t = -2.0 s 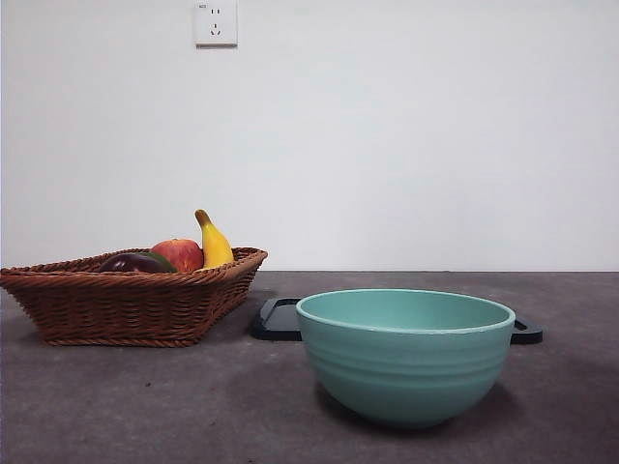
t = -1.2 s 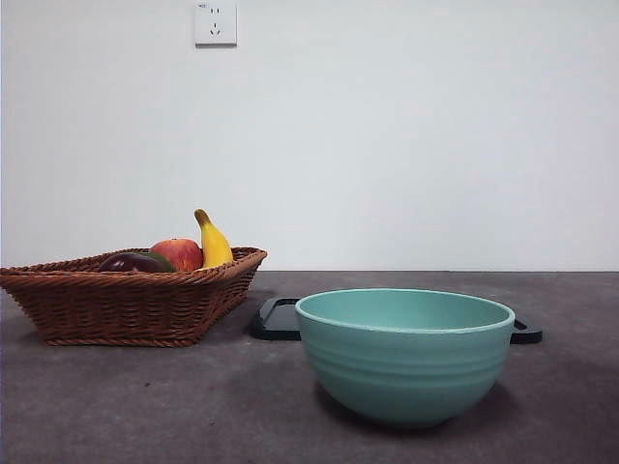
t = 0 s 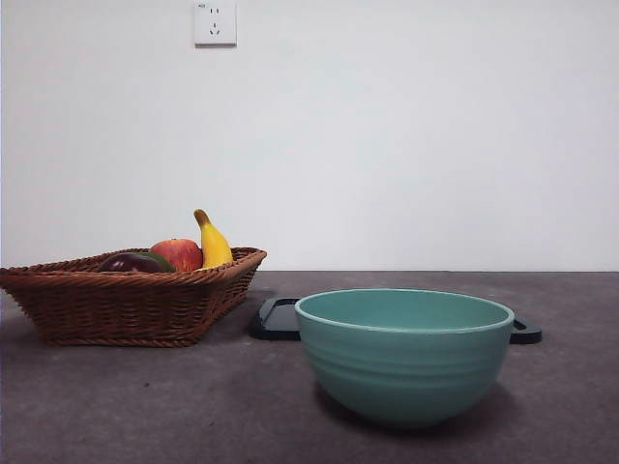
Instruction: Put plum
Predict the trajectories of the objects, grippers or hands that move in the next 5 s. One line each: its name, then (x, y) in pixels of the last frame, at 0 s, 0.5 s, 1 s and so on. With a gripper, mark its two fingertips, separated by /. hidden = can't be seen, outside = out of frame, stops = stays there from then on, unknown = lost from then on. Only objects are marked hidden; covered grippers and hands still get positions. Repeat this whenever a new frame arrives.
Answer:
dark red plum: (132, 284) (132, 284) (132, 284) (132, 284) (132, 284) (132, 284) (132, 284) (128, 284) (160, 180) (282, 129) (374, 252)
left gripper: outside outside outside outside (70, 151)/(141, 125) (88, 207)/(158, 191) (99, 275)/(167, 268) (99, 297)/(159, 293) (136, 200)/(194, 184) (260, 159)/(327, 122) (353, 279)/(424, 265)

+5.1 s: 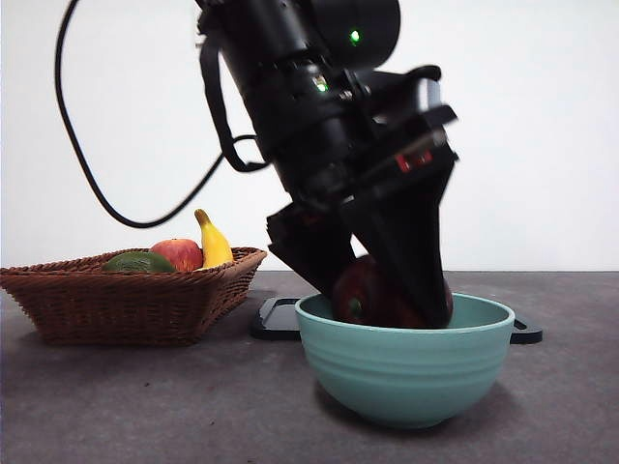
dark red plum: (392, 304) (384, 342) (399, 344) (399, 345) (400, 345) (400, 345) (400, 345) (400, 345) (399, 343) (391, 265) (383, 250)
teal ribbed bowl: (405, 356) (391, 350) (400, 356) (404, 357) (404, 357) (404, 357) (404, 357) (404, 357) (404, 355) (391, 277) (382, 259)
left gripper: (372, 327)/(443, 326) (373, 361)/(448, 359) (395, 248)/(474, 230) (242, 65)/(296, 31) (59, 22)/(87, 0) (32, 70)/(0, 0) (37, 68)/(0, 0) (38, 68)/(0, 0) (38, 68)/(0, 0) (42, 66)/(4, 0) (45, 65)/(7, 0)
right gripper: outside outside outside outside outside outside (516, 108)/(571, 165) (457, 270)/(503, 290) (446, 325)/(466, 327) (434, 255)/(447, 257) (422, 243)/(432, 245)

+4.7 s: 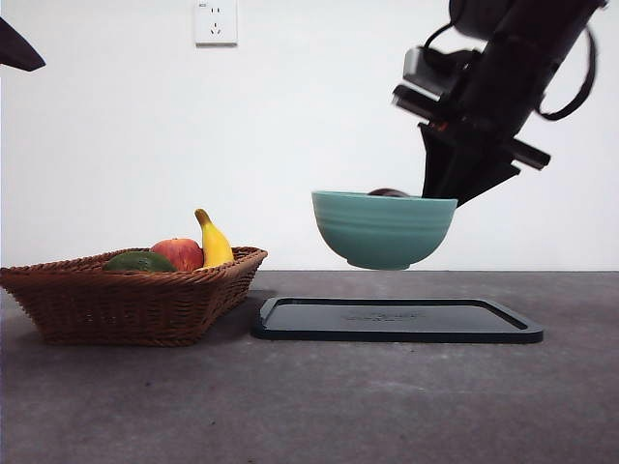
dark red plum: (387, 218) (380, 278) (378, 285) stops
teal ribbed bowl: (384, 229) (380, 284) (379, 293) stops
left gripper: (44, 66)/(6, 0) (45, 65)/(8, 0) (46, 65)/(9, 0) (46, 65)/(9, 0) (46, 65)/(9, 0) (46, 65)/(9, 0) (55, 61)/(24, 0) (95, 53)/(86, 0) (192, 44)/(213, 0) (283, 88)/(324, 49) (331, 162)/(378, 135)
right gripper: (427, 212)/(437, 214) (418, 270)/(429, 271) (410, 266)/(437, 272) (481, 99)/(511, 114) (550, 0)/(574, 18) (594, 0)/(606, 14) stops

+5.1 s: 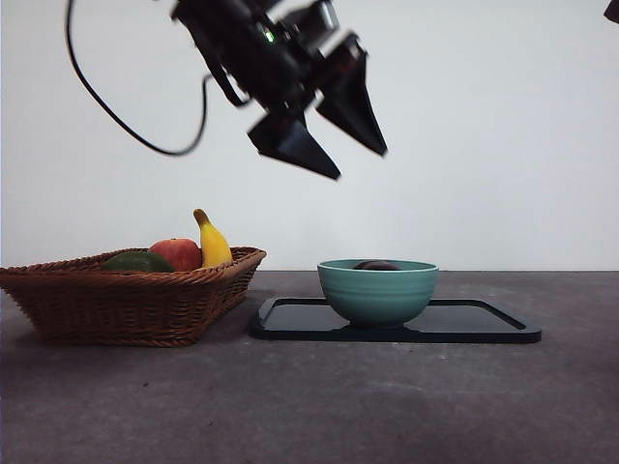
dark red plum: (378, 285) (378, 285) (378, 285) (378, 285) (378, 285) (384, 285) (387, 269) (377, 185) (295, 45) (182, 0) (125, 31)
left gripper: (339, 177)/(385, 154) (361, 239)/(405, 235) (365, 259)/(408, 262) (365, 264)/(409, 268) (367, 281)/(414, 280) (375, 286)/(411, 281) (377, 269)/(414, 264) (367, 182)/(405, 176) (303, 52)/(342, 43) outside outside

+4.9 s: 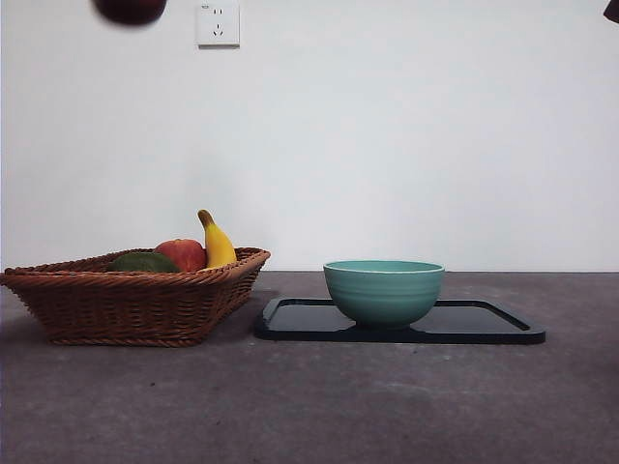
dark red plum: (130, 0) (109, 141) (96, 229) (119, 278) (128, 283) (140, 284) stops
left gripper: outside (91, 138)/(138, 123) (84, 223)/(127, 215) (109, 274)/(152, 270) (113, 278)/(159, 275) (108, 245)/(164, 237) (99, 175)/(158, 154) (81, 93)/(128, 34) (57, 60)/(91, 0) (50, 56)/(82, 0) (50, 56)/(82, 0)
right gripper: (593, 0)/(605, 15) (600, 12)/(617, 50) (594, 10)/(612, 51) (594, 10)/(612, 51) (594, 10)/(612, 51) (589, 7)/(608, 48) (581, 3)/(599, 42) (576, 0)/(591, 37) (575, 0)/(589, 36) (573, 1)/(589, 37) (515, 24)/(554, 57)

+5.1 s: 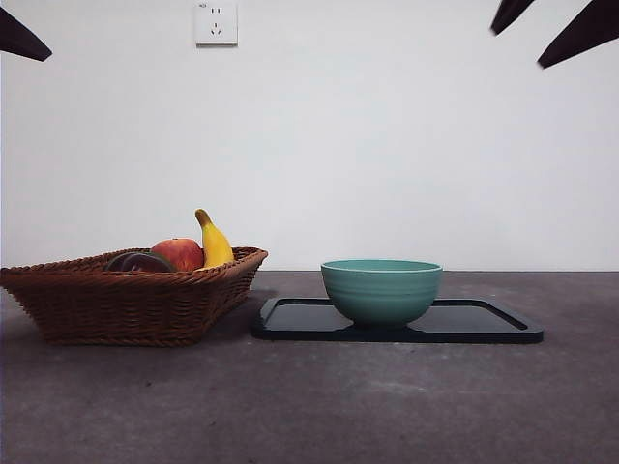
teal ribbed bowl: (381, 293) (381, 293) (381, 292) (390, 269) (431, 87) (408, 203) (395, 315) (388, 349) stops
right gripper: (494, 32)/(541, 65) (428, 184)/(473, 200) (410, 265)/(449, 277) (432, 258)/(441, 259) (480, 78)/(492, 82) (455, 186)/(471, 189) (443, 293)/(460, 293) (425, 319)/(470, 324) (415, 168)/(468, 190) (431, 32)/(475, 82) (460, 3)/(495, 62)

